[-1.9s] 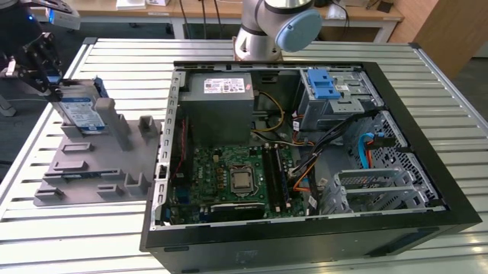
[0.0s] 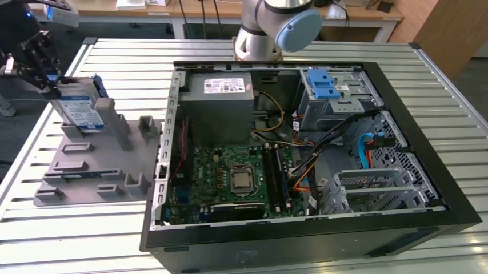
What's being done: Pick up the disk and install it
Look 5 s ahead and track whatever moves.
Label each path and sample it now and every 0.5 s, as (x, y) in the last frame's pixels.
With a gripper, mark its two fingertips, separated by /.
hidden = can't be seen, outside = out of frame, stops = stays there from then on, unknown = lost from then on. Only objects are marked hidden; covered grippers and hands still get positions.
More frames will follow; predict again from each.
hard disk in blue caddy: (82, 104) (80, 102) (79, 99) (77, 97) (76, 95) (75, 94) (75, 93) stops
gripper: (62, 91)/(57, 100) (61, 88)/(55, 97) (59, 85)/(53, 94) (57, 82)/(51, 91) (55, 79)/(49, 88) (54, 78)/(48, 87) (54, 78)/(48, 87) (54, 78)/(48, 87) (53, 77)/(47, 86) stops

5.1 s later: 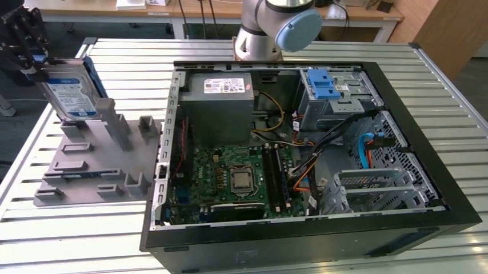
hard disk in blue caddy: (72, 90) (72, 89) (71, 88) (70, 86) (70, 85) (69, 84) (67, 81) (66, 79) (65, 77) (63, 74) (61, 71)
gripper: (51, 74)/(45, 83) (50, 73)/(44, 82) (50, 72)/(44, 81) (49, 70)/(43, 80) (48, 69)/(42, 78) (47, 68)/(41, 77) (46, 66)/(39, 75) (44, 63)/(37, 72) (42, 60)/(35, 69) (40, 57)/(33, 66) (38, 54)/(31, 63)

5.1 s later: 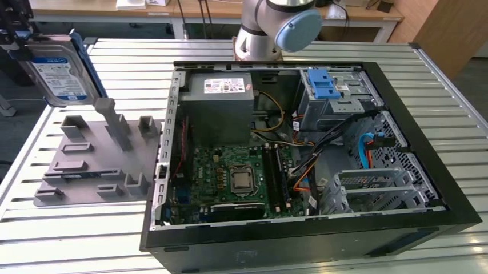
hard disk in blue caddy: (61, 71) (59, 68) (58, 65) (56, 62) (53, 57) (50, 52) (48, 48) (45, 43) (43, 39) (42, 36) (41, 33)
gripper: (37, 53)/(30, 62) (35, 50)/(28, 59) (33, 47)/(26, 56) (31, 43)/(23, 52) (28, 39)/(20, 47) (24, 33)/(16, 42) (19, 27)/(11, 35) (15, 21)/(7, 29) (13, 16)/(4, 25) (10, 12)/(0, 20) (7, 7)/outside

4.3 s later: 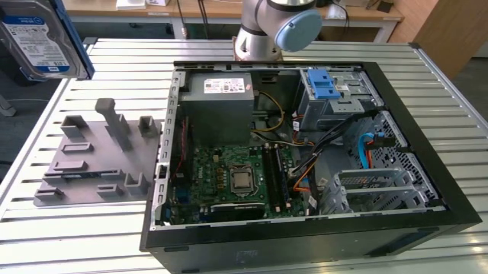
gripper: (11, 14)/(2, 22) (8, 9)/outside (5, 5)/outside (3, 2)/outside (3, 2)/outside (5, 1)/outside (7, 1)/outside (9, 0)/outside stops

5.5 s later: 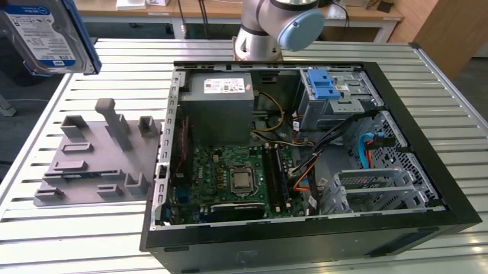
hard disk in blue caddy: (47, 30) (50, 31) (52, 31) (54, 32) (56, 33) (58, 33) (60, 34) (62, 35) (65, 36) (67, 36) (69, 37)
gripper: (14, 3)/(4, 11) (16, 4)/(6, 12) (18, 4)/(8, 13) (20, 5)/(11, 13) (22, 5)/(13, 14) (25, 6)/(15, 15) (27, 7)/(18, 16) (29, 8)/(20, 17) (32, 8)/(23, 17) (34, 9)/(25, 18) (36, 10)/(27, 19)

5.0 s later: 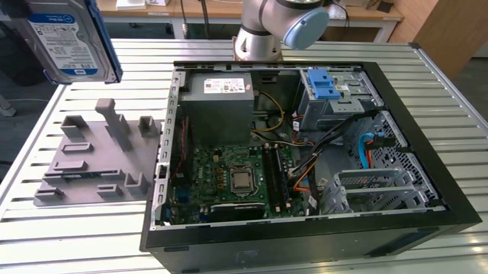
hard disk in blue caddy: (69, 37) (71, 38) (73, 39) (75, 40) (78, 41) (81, 42) (83, 44) (86, 45) (88, 46) (92, 47) (96, 47)
gripper: (36, 10)/(27, 19) (38, 11)/(29, 20) (41, 12)/(32, 21) (43, 13)/(34, 22) (45, 14)/(36, 24) (48, 15)/(39, 25) (51, 16)/(42, 26) (54, 17)/(45, 27) (57, 18)/(49, 29) (60, 19)/(52, 30) (65, 20)/(57, 31)

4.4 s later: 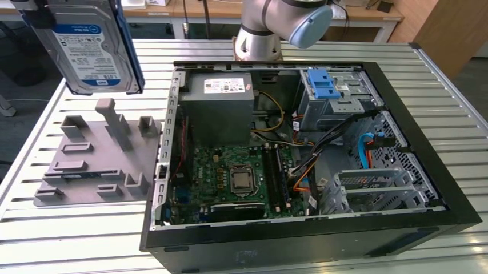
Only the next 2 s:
hard disk in blue caddy: (91, 47) (95, 47) (99, 48) (103, 48) (107, 48)
gripper: (60, 19)/(51, 30) (63, 20)/(55, 31) (69, 21)/(62, 31) (74, 21)/(66, 31) (78, 21)/(71, 31)

